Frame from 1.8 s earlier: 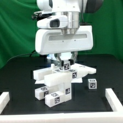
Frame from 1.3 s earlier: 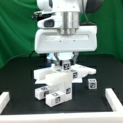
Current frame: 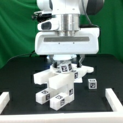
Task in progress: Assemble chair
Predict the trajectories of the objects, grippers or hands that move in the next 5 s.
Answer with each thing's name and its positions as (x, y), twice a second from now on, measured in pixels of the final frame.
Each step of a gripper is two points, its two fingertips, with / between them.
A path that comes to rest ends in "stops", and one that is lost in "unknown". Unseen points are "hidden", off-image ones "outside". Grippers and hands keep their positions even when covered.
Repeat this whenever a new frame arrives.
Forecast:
gripper: (57, 68)/(77, 67) (57, 69)/(75, 67) (61, 69)/(73, 67) (64, 68)/(72, 67) (64, 68)/(72, 68) (64, 69)/(71, 69) (59, 69)/(78, 68) (60, 70)/(77, 68) (64, 70)/(74, 68) (63, 70)/(71, 70) (63, 70)/(70, 71)

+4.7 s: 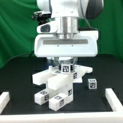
gripper: (62, 70)/(70, 70) (63, 70)/(70, 71) (58, 70)/(77, 69) (59, 70)/(75, 67) (62, 69)/(72, 68) (63, 69)/(72, 68) (62, 69)/(71, 70) (61, 69)/(74, 70) (57, 70)/(77, 69) (58, 71)/(75, 67) (63, 70)/(71, 69)

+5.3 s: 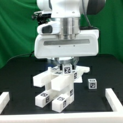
white tagged cube nut: (67, 70) (65, 70) (65, 70) (65, 70) (65, 70) (65, 70) (64, 70) stops
gripper: (63, 70)/(71, 69) (61, 70)/(69, 71) (60, 70)/(71, 71) (52, 73)/(71, 71) (56, 73)/(72, 69) (60, 72)/(68, 71) (60, 71)/(68, 71) (61, 71)/(68, 72) (62, 71)/(68, 72) (55, 71)/(72, 72) (54, 72)/(74, 70)

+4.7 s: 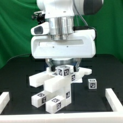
white chair assembly: (59, 87) (59, 87) (58, 87) (58, 87) (58, 87) (62, 86) (64, 86) (64, 86) (64, 86) (64, 86) (68, 87)
white tagged cube nut: (64, 71) (64, 71) (63, 71) (62, 71) (60, 71) (59, 72) (59, 73) stops
gripper: (54, 72)/(74, 71) (53, 73)/(72, 70) (56, 73)/(68, 72) (58, 73)/(66, 72) (58, 73)/(64, 73) (58, 72)/(61, 73) (57, 71)/(64, 74) (57, 71)/(68, 73) (52, 73)/(72, 73) (51, 74)/(67, 73) (55, 73)/(64, 73)

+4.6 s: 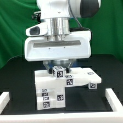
white chair assembly: (64, 86) (69, 87) (74, 88) (73, 89) (69, 90) (68, 90) (66, 90) stops
gripper: (53, 74)/(65, 73) (55, 73)/(63, 74) (55, 73)/(63, 74) (57, 73)/(61, 74) (60, 72)/(61, 74) (61, 72)/(61, 74) (61, 72)/(61, 76) (61, 72)/(61, 76) (69, 59)/(71, 62) (80, 53)/(86, 56) (82, 49)/(95, 50)

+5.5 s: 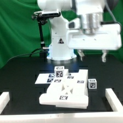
white tagged cube nut: (92, 84) (92, 84) (92, 84) (93, 84) (95, 84) (94, 80) (88, 57) (88, 55) (90, 51) (88, 55) (85, 62)
gripper: (84, 59)/(100, 60) (85, 62)/(103, 62) (81, 78)/(97, 79) (89, 83)/(105, 84) (92, 83)/(100, 84) (92, 83)/(100, 84) (86, 57)/(94, 56) (85, 54)/(93, 53) (86, 50)/(95, 49) (83, 55)/(92, 53) (79, 62)/(88, 62)

